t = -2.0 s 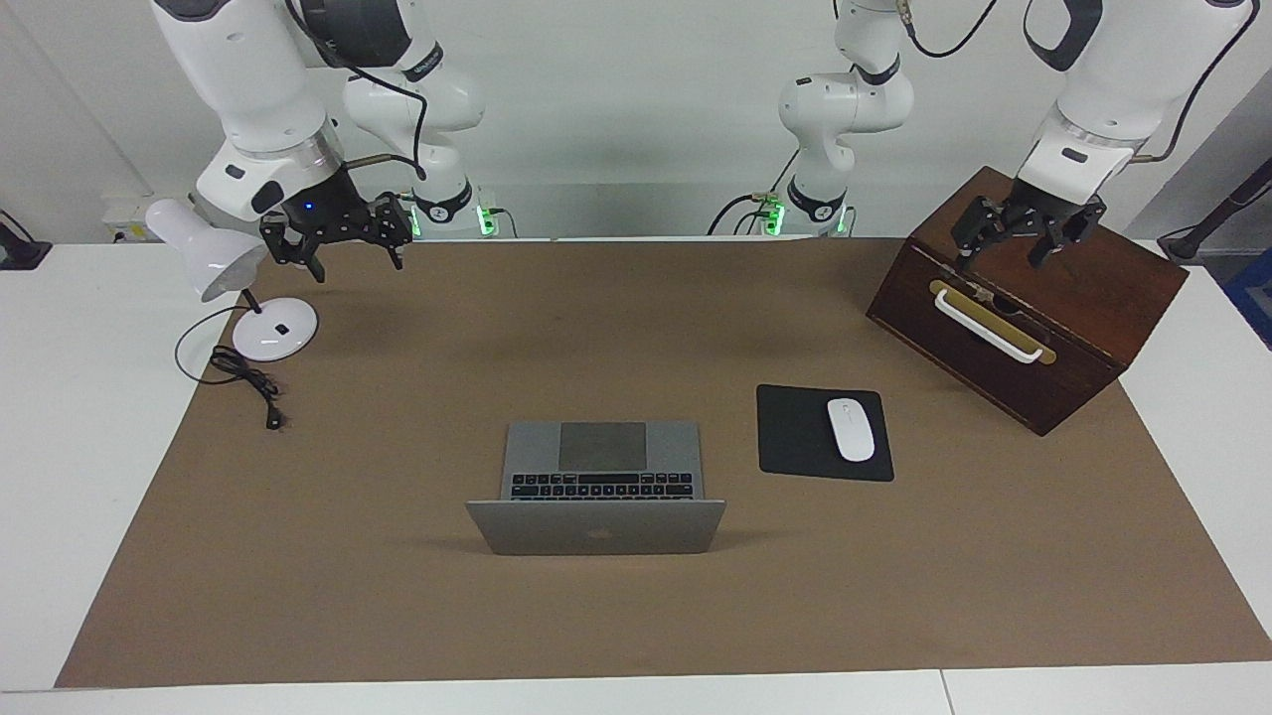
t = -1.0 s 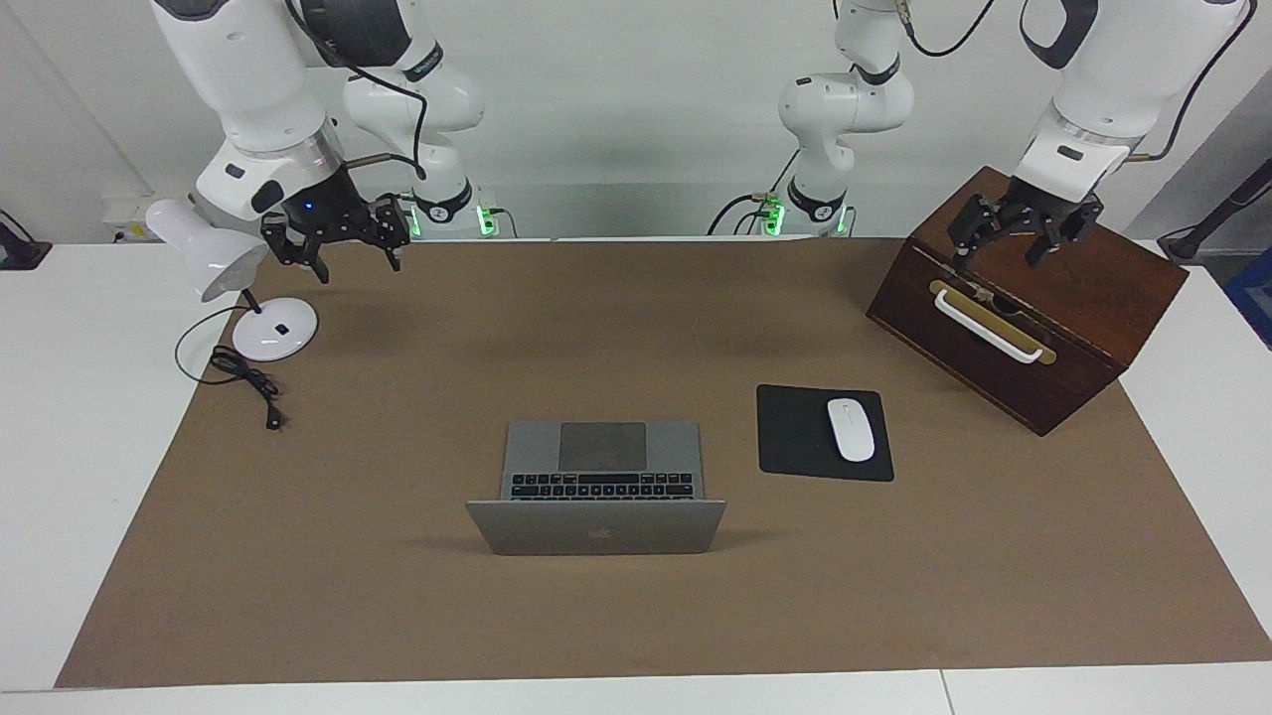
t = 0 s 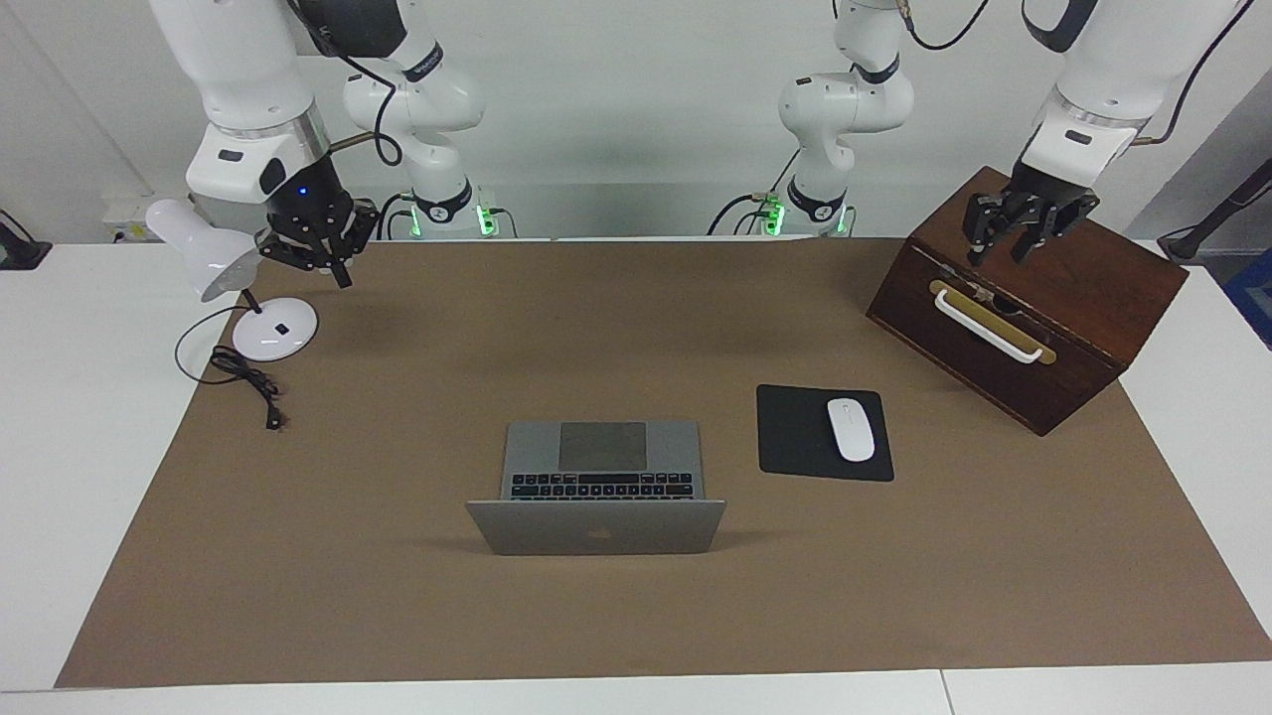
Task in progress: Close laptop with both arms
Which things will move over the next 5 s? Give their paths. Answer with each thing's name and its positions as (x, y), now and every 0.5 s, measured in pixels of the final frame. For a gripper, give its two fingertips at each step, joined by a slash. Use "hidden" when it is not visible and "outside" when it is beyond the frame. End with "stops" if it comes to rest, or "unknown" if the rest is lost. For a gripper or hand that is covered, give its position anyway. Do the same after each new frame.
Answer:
robot's left gripper: (978, 259)/(1022, 255) (999, 276)/(1000, 276) (980, 299)/(981, 299) (868, 322)/(869, 322) (776, 326)/(776, 326) (730, 352)/(730, 352) (710, 376)/(711, 376) (699, 407)/(699, 407) (685, 428)/(686, 428) (681, 436)/(681, 436) (683, 439)/(684, 439)
robot's right gripper: (343, 284)/(344, 283) (351, 306)/(351, 305) (342, 328)/(343, 328) (353, 381)/(354, 380) (386, 443)/(387, 443) (430, 462)/(431, 462) (462, 495)/(463, 494) (523, 520)/(524, 520) (522, 534)/(522, 534) (528, 540)/(528, 540) (533, 541)/(533, 541)

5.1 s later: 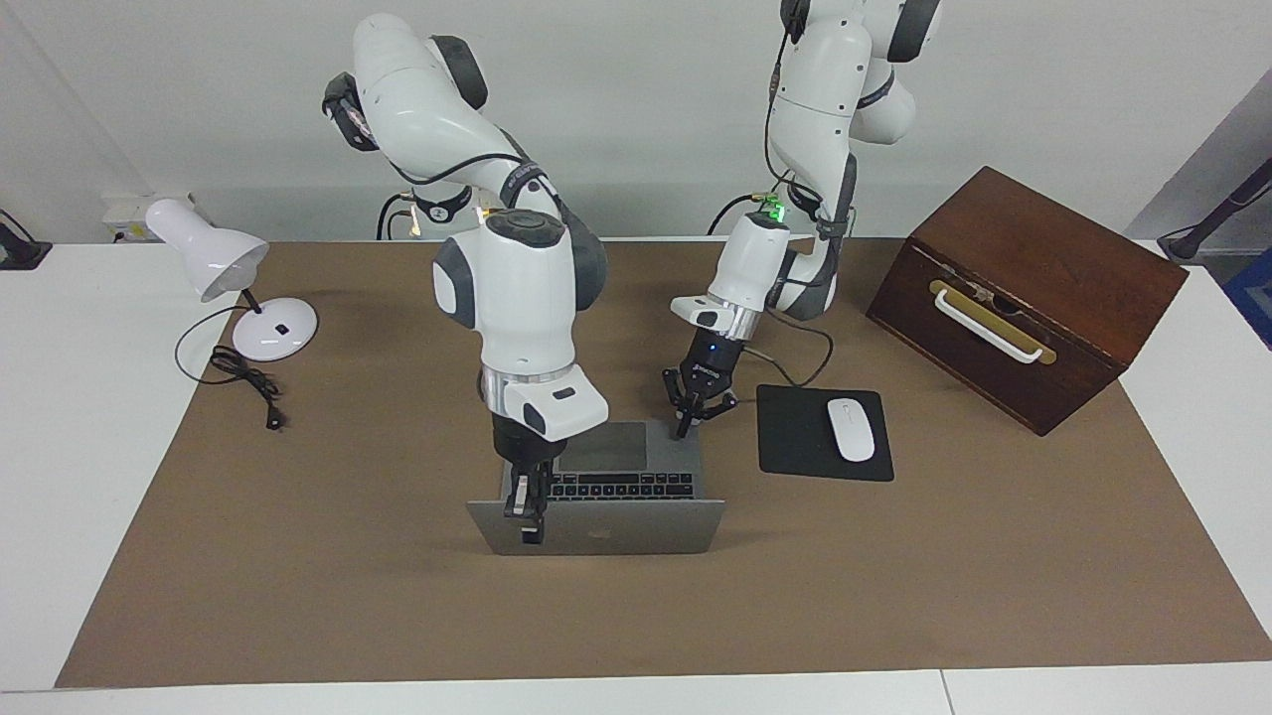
robot's right gripper: (533, 541)/(533, 541) (535, 543)/(535, 542) (551, 536)/(552, 536) (569, 521)/(570, 521) (577, 507)/(578, 507) (580, 489)/(580, 488) (580, 485)/(580, 485) (576, 498)/(577, 497) (578, 488)/(579, 488) (582, 480)/(582, 480) (581, 478)/(582, 478)

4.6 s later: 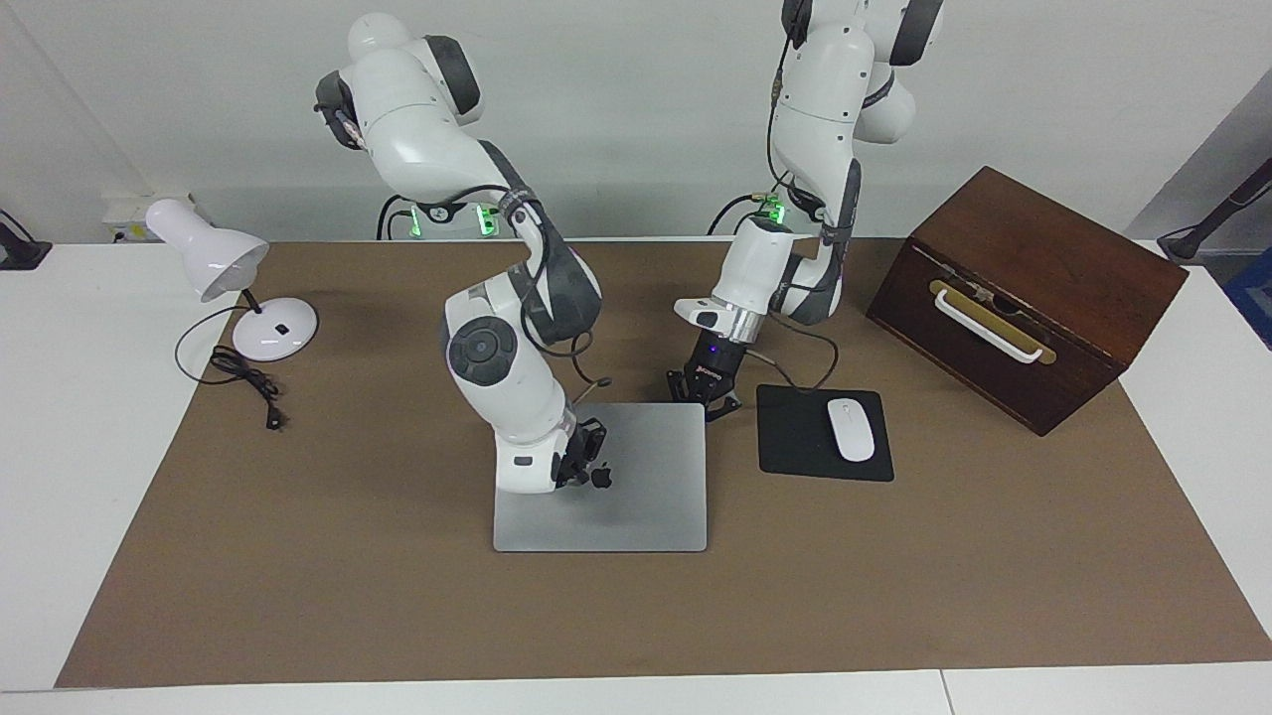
robot's left gripper: (685, 440)/(686, 440) (685, 440)/(686, 440) (685, 440)/(686, 440) (685, 440)/(686, 440) (686, 440)/(686, 440) (692, 441)/(693, 441) (717, 444)/(718, 444) (750, 410)/(750, 410) (779, 368)/(780, 368) (873, 310)/(874, 310) (924, 280)/(965, 284)
robot's right gripper: (582, 480)/(582, 480) (581, 478)/(581, 477) (579, 473)/(579, 473) (578, 471)/(578, 471) (570, 456)/(571, 456) (522, 407)/(522, 406) (451, 343)/(454, 341) (411, 287)/(441, 273) (363, 258)/(435, 230) (318, 267)/(391, 246) (316, 273)/(390, 256)

